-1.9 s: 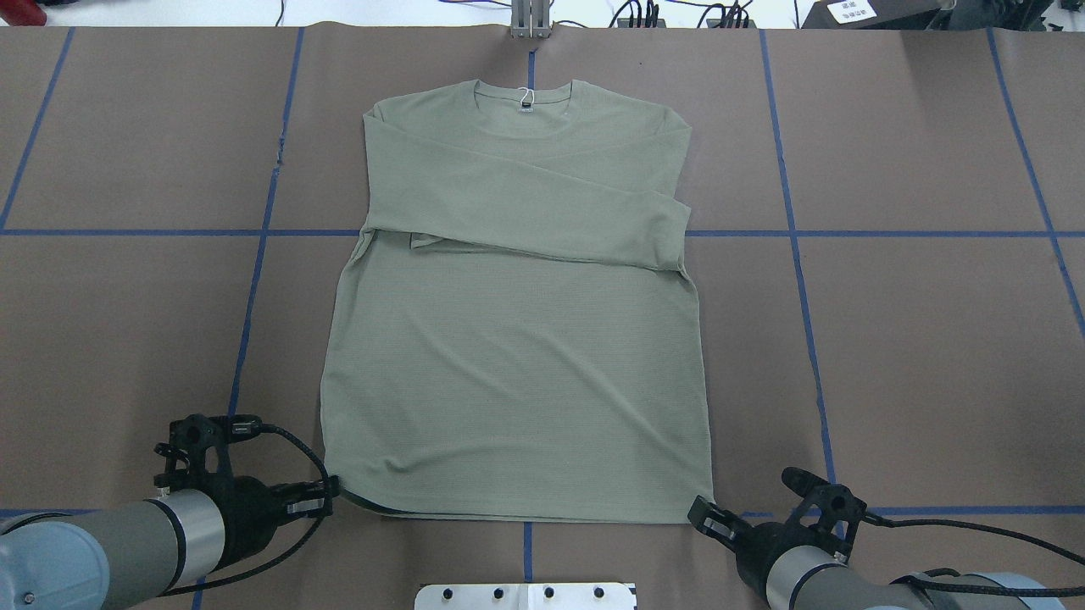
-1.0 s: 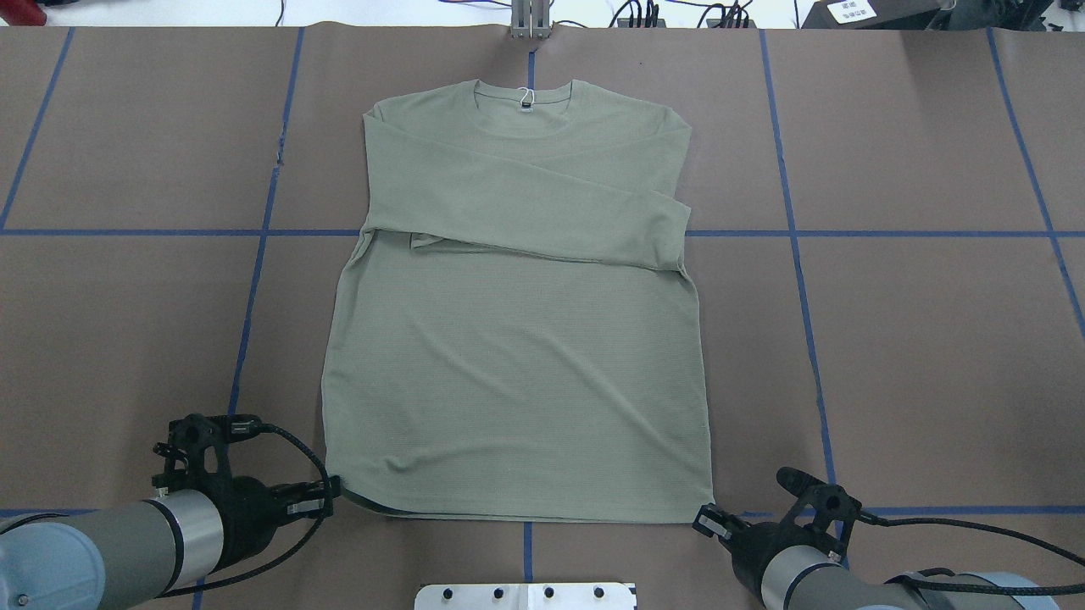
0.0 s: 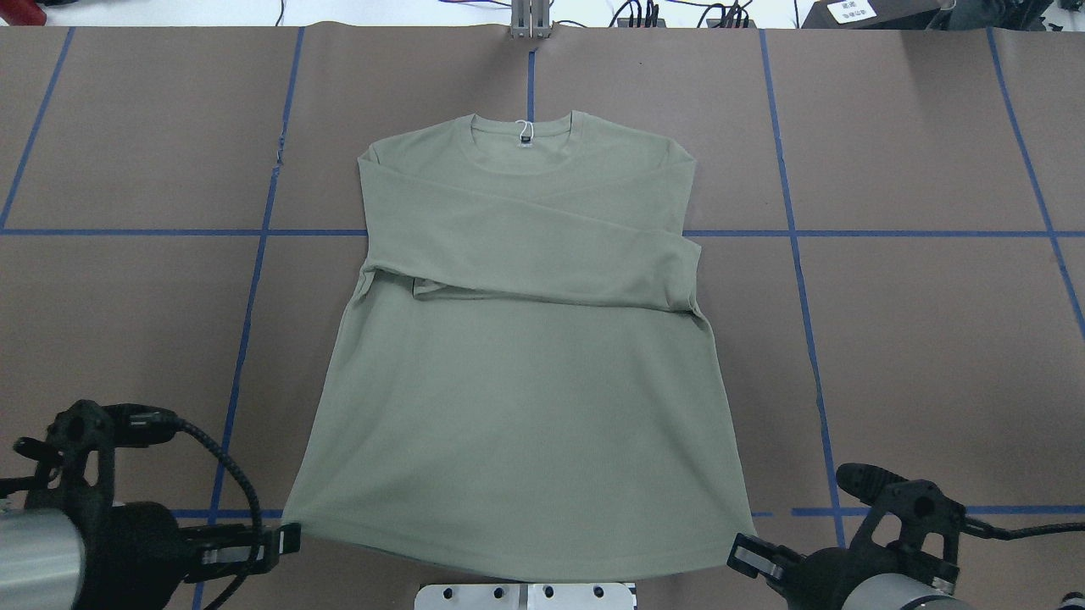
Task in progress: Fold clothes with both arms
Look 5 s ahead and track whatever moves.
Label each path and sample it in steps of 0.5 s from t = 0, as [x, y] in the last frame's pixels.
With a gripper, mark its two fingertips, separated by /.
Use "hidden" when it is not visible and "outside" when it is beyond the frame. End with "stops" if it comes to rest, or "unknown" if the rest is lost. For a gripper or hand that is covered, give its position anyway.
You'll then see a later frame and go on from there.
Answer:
green long-sleeve shirt: [526, 358] [526, 372] [531, 301] [529, 290] [526, 279] [524, 272] stops
robot's left gripper: [298, 533]/[300, 533] [318, 495]/[320, 495] [359, 285]/[360, 285] [351, 174]/[353, 175] [374, 154]/[375, 154] [366, 155]/[367, 156] [364, 157]/[365, 157] [361, 159]/[362, 159] [345, 152]/[384, 163] [328, 195]/[386, 212] [329, 278]/[375, 284]
robot's right gripper: [747, 543]/[748, 544] [753, 495]/[755, 496] [737, 340]/[739, 340] [720, 225]/[722, 226] [688, 176]/[689, 176] [682, 154]/[684, 155] [696, 151]/[697, 152] [692, 165]/[695, 166] [683, 156]/[726, 164] [710, 154]/[772, 159] [713, 158]/[775, 164]

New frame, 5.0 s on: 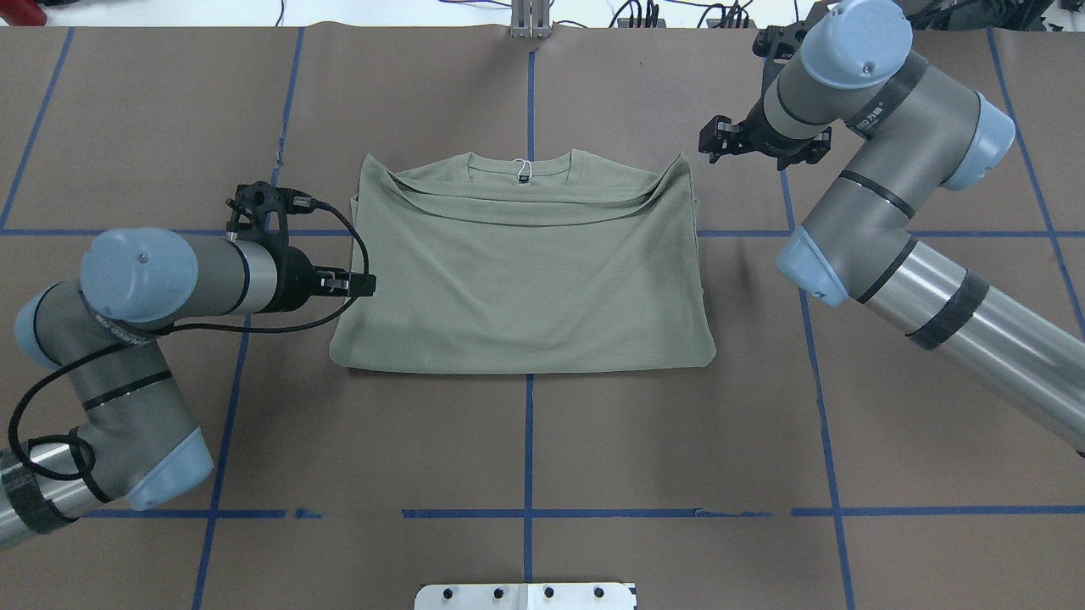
green long-sleeve shirt: [524, 269] [524, 269] [524, 269] [524, 269] [524, 269] [518, 264] [483, 249] [456, 219] [432, 197] stops
robot's left gripper: [329, 276]/[375, 283] [332, 321]/[370, 323] [328, 334]/[362, 336] [349, 344]/[355, 344] [351, 346]/[352, 346] [317, 314]/[318, 314] [278, 202]/[279, 202] [291, 96]/[293, 97] [265, 56]/[280, 63] [258, 85]/[310, 109] [277, 108]/[328, 129]
robot's right gripper: [713, 158]/[775, 164] [713, 156]/[775, 163] [713, 157]/[775, 164] [713, 157]/[775, 164] [713, 158]/[774, 165] [712, 159]/[774, 165] [710, 159]/[772, 165] [708, 157]/[770, 164] [694, 159]/[756, 168] [620, 158]/[675, 181] [561, 179]/[598, 199]

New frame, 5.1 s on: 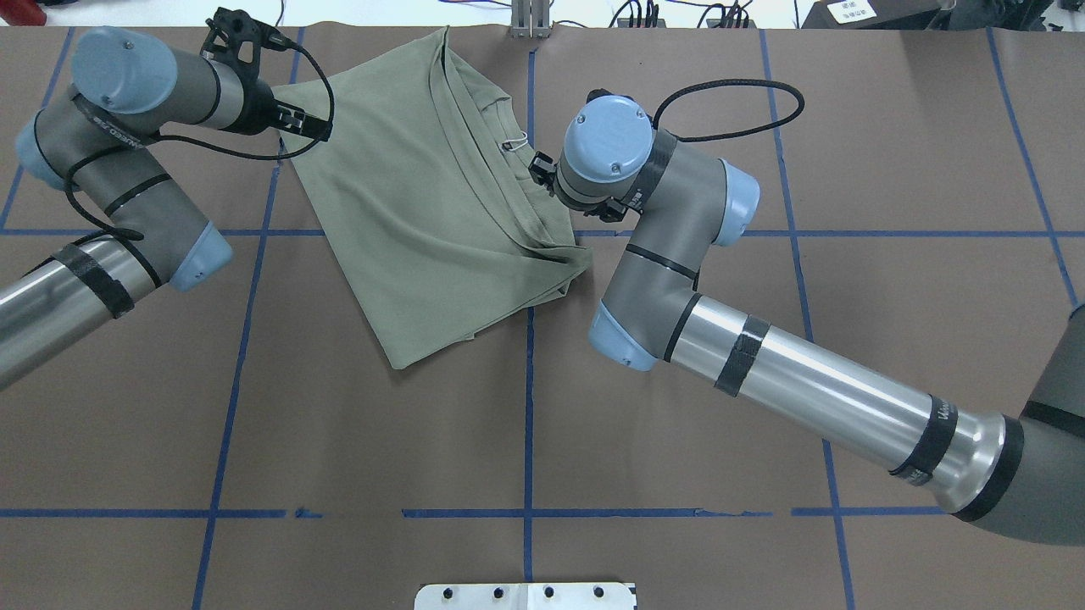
green long-sleeve shirt: [431, 197] [431, 197] [431, 197] [431, 197] [431, 197] [433, 202] [496, 270] [509, 283] [516, 291] stops
robot's right gripper: [554, 190]/[589, 209] [549, 218]/[578, 234] [549, 224]/[576, 238] [553, 227]/[579, 240] [563, 232]/[566, 233] [574, 243]/[574, 244] [616, 350]/[617, 351] [623, 386]/[635, 390] [589, 367]/[647, 372] [559, 377]/[613, 367] [558, 385]/[596, 373]

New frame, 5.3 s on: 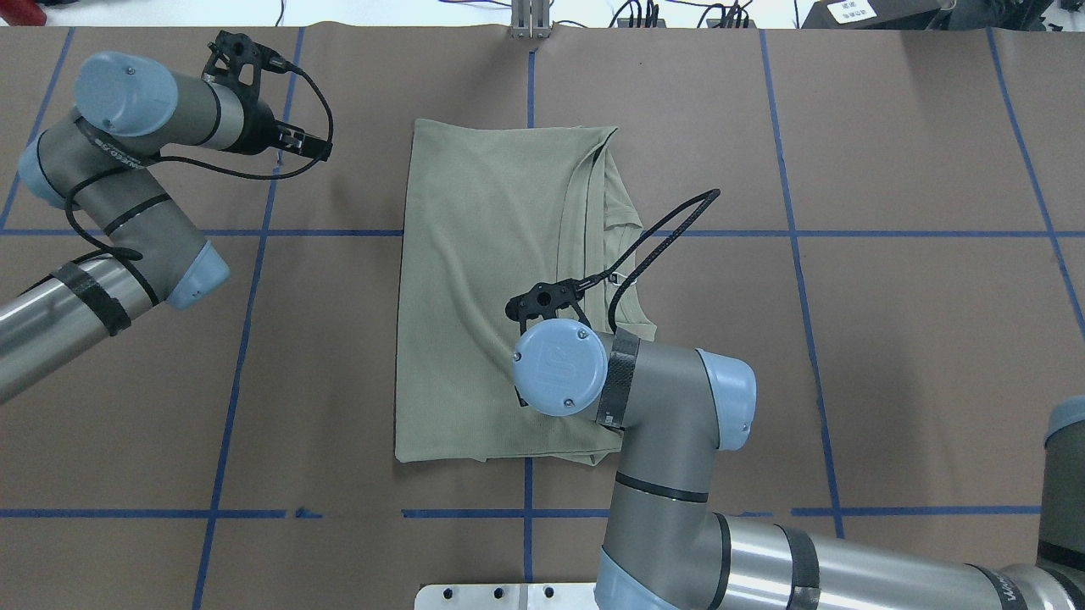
robot's left gripper: [279, 129]/[329, 150] [279, 130]/[329, 151] [279, 130]/[329, 151] [278, 130]/[328, 151] [279, 130]/[329, 151] [282, 133]/[331, 153] [283, 134]/[333, 155] [296, 148]/[346, 164] [337, 253]/[396, 260] [385, 392]/[442, 378] [406, 418]/[450, 401]
robot's right gripper: [560, 386]/[592, 375] [566, 389]/[587, 381] [571, 391]/[586, 385] [578, 389]/[578, 389] [587, 385]/[587, 385] [648, 388]/[649, 388] [649, 402]/[675, 396] [606, 363]/[672, 362] [634, 347]/[696, 369] [662, 329]/[716, 366] [661, 326]/[715, 364]

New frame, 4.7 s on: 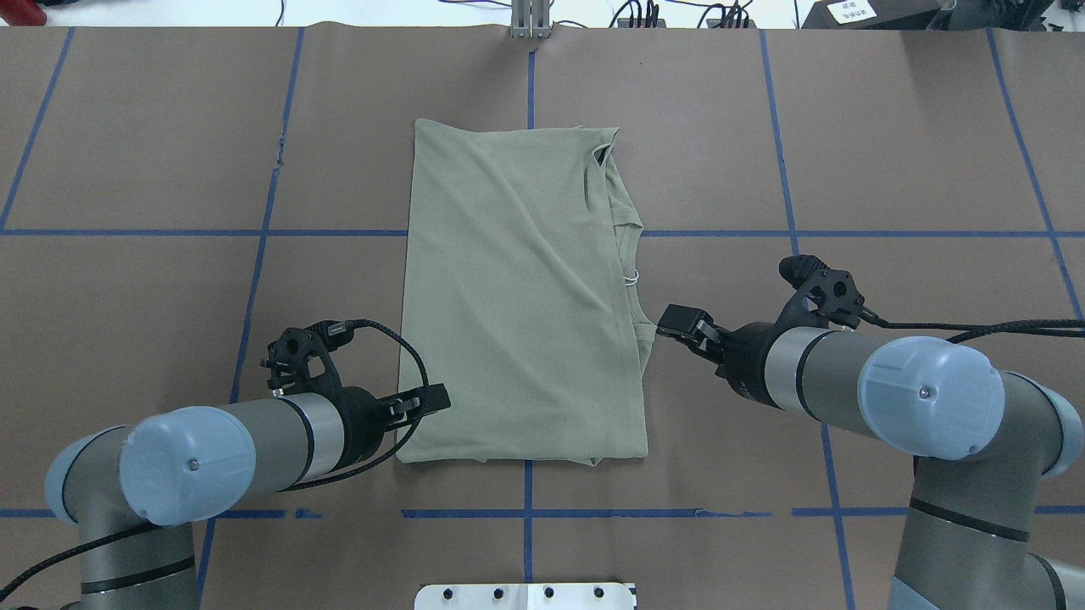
robot's left gripper: [398, 414]/[447, 397] [403, 417]/[446, 401] [387, 425]/[430, 411] [396, 440]/[439, 427] [401, 449]/[444, 436] [417, 446]/[436, 440] [428, 442]/[431, 442] stops
robot's right gripper: [662, 327]/[716, 365] [660, 326]/[714, 364] [659, 326]/[713, 364] [659, 327]/[713, 365] [658, 328]/[712, 366] [655, 333]/[708, 371] [623, 355]/[664, 397] [590, 396]/[627, 433] [578, 401]/[616, 437] [581, 409]/[619, 444] [582, 413]/[621, 448]

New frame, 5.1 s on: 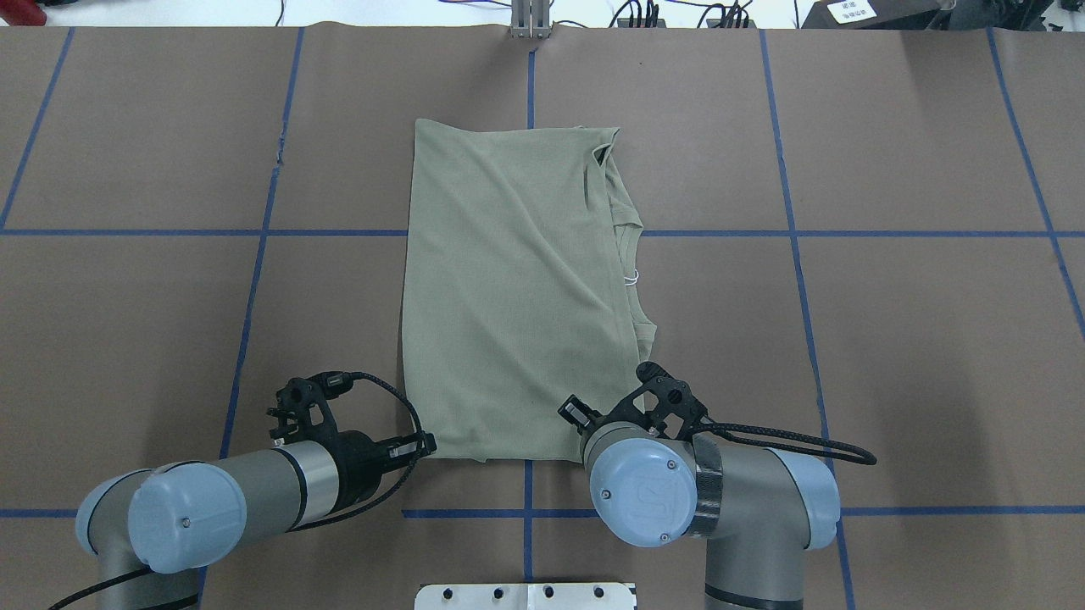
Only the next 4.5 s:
green long-sleeve shirt: [522, 293] [522, 293] [522, 293] [521, 315] [520, 344] [519, 372] [522, 366] [525, 348] [519, 334] [517, 328]
robot's left gripper: [432, 441]/[434, 441] [432, 441]/[434, 441] [432, 441]/[434, 441] [435, 442]/[438, 441] [428, 464]/[431, 464] [413, 484]/[416, 484] [429, 373]/[432, 372] [418, 293]/[421, 292] [419, 257]/[422, 257] [418, 252]/[422, 252]
robot's right gripper: [582, 413]/[620, 448] [585, 416]/[617, 445] [593, 426]/[600, 433] [595, 423]/[596, 424] [622, 447]/[623, 449] [642, 462]/[643, 463] [621, 364]/[623, 365] [594, 296]/[595, 297] [593, 262]/[594, 263] [592, 254]/[595, 256]

